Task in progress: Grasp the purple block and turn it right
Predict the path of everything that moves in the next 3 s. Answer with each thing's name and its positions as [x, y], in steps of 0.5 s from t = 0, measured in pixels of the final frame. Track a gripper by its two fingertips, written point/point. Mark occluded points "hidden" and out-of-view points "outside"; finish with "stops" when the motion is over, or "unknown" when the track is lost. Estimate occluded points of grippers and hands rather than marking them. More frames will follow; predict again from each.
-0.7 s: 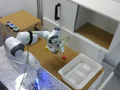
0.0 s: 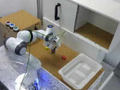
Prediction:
dark purple block: [53, 51] [53, 51] [54, 51] [55, 51] [56, 51] [56, 49] [53, 49]
gripper: [57, 48]/[52, 45] [57, 49]/[52, 47] [57, 50]/[52, 47] [56, 49]/[53, 48] [59, 48]/[57, 48] [58, 47]/[56, 46] [54, 48]/[54, 46]

